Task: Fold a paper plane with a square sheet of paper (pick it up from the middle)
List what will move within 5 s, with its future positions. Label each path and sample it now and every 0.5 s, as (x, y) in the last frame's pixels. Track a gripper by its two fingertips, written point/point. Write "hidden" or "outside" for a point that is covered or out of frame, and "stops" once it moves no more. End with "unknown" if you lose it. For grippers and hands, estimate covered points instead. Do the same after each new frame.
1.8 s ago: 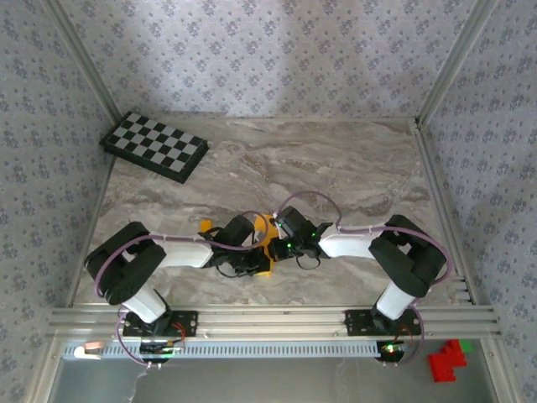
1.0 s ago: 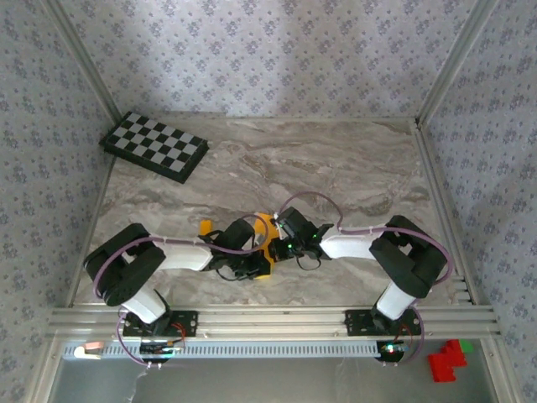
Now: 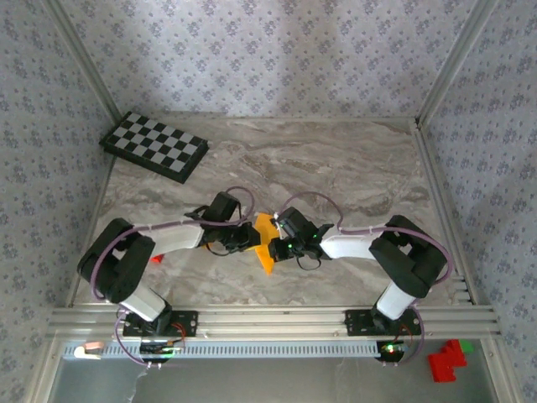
robot's right gripper: (272, 251)/(272, 251) (272, 251)/(272, 251) (270, 250)/(273, 249) (281, 245)/(288, 243) (258, 262)/(260, 261) (257, 259)/(259, 258) (261, 264)/(262, 263) (266, 274)/(266, 273) (266, 262)/(266, 262) stops

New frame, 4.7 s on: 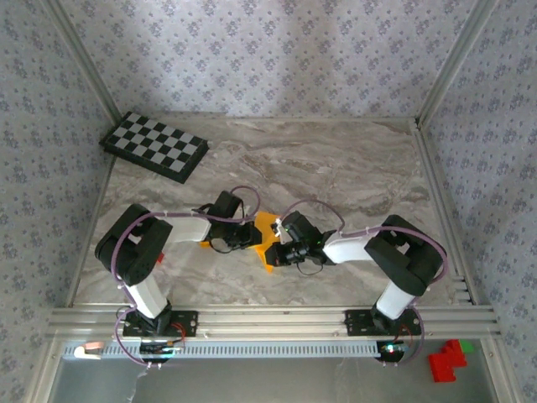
robot's left gripper: (259, 244)/(261, 243) (257, 244)/(260, 243) (260, 253)/(260, 253) (261, 253)/(261, 253) (257, 246)/(257, 246) (251, 237)/(251, 237) (244, 231)/(248, 229) (242, 242)/(249, 240) (253, 248)/(262, 246) (255, 245)/(264, 243) (258, 243)/(267, 241)
robot's right gripper: (266, 259)/(267, 259) (267, 259)/(267, 259) (267, 259)/(267, 259) (268, 260)/(268, 260) (269, 260)/(270, 260) (273, 261)/(273, 261) (279, 262)/(282, 261) (275, 249)/(281, 247) (285, 252)/(285, 252) stops

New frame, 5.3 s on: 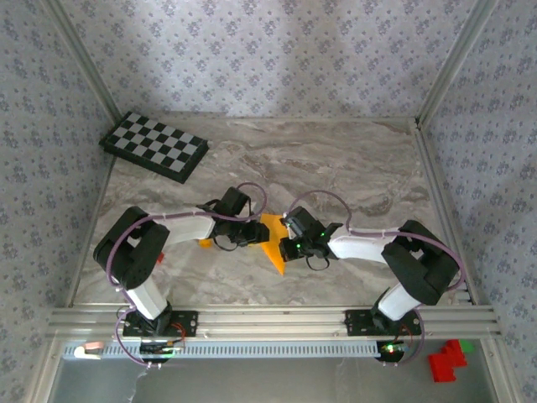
orange folded paper: (275, 239) (276, 239) (276, 239) (273, 239) (270, 240) (267, 242) (266, 242) (267, 242) (267, 243) (262, 241) (261, 241)
robot's left gripper: (260, 241)/(268, 240) (263, 239)/(268, 238) (265, 239)/(265, 239) (260, 241)/(260, 241) (256, 243)/(256, 243) (255, 243)/(255, 243) (257, 245)/(257, 245) (257, 245)/(257, 245) (256, 244)/(257, 244) (256, 244)/(257, 243) (243, 232)/(248, 228)
robot's right gripper: (283, 251)/(284, 251) (284, 250)/(284, 250) (284, 250)/(284, 250) (277, 251)/(285, 247) (262, 264)/(272, 257) (264, 264)/(271, 257) (262, 261)/(271, 254) (262, 261)/(271, 254) (261, 258)/(268, 252) (265, 255)/(266, 255) (271, 256)/(271, 256)

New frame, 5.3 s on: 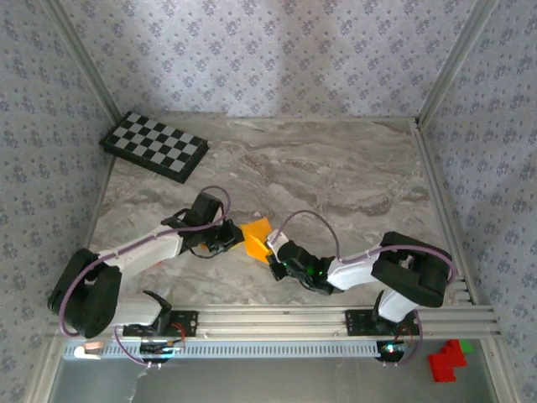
robot's left gripper: (240, 242)/(243, 240) (248, 248)/(249, 248) (251, 246)/(252, 246) (252, 246)/(252, 246) (252, 245)/(252, 245) (252, 245)/(252, 245) (251, 245)/(252, 245) (244, 243)/(245, 243) (258, 238)/(259, 238) (263, 240)/(263, 239) (265, 238)/(266, 238)

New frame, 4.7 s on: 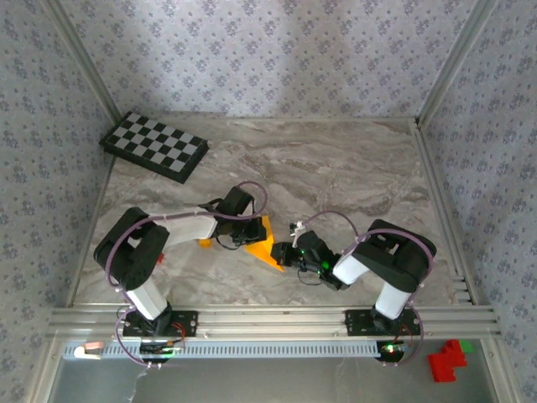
robot's right gripper: (271, 248)/(271, 248) (271, 248)/(271, 248) (271, 248)/(272, 248) (272, 248)/(273, 249) (273, 249)/(275, 249) (275, 252)/(277, 252) (277, 257)/(281, 257) (278, 260)/(283, 260) stops

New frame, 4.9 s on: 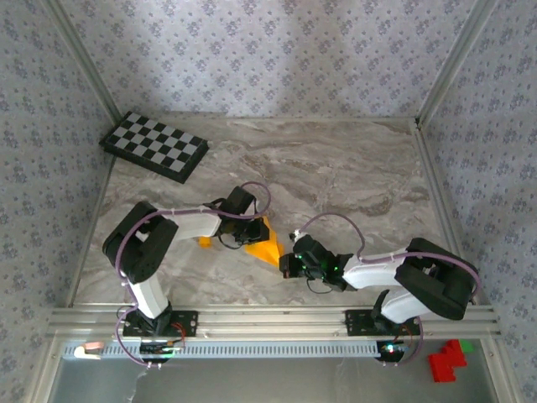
robot's right gripper: (281, 262)/(281, 262) (281, 262)/(281, 262) (281, 262)/(281, 262) (281, 260)/(285, 260) (279, 252)/(285, 252) (269, 249)/(273, 249) (274, 251)/(277, 251) (276, 251)/(279, 251) (268, 252)/(270, 252) (271, 255)/(273, 254) (274, 257)/(276, 257)

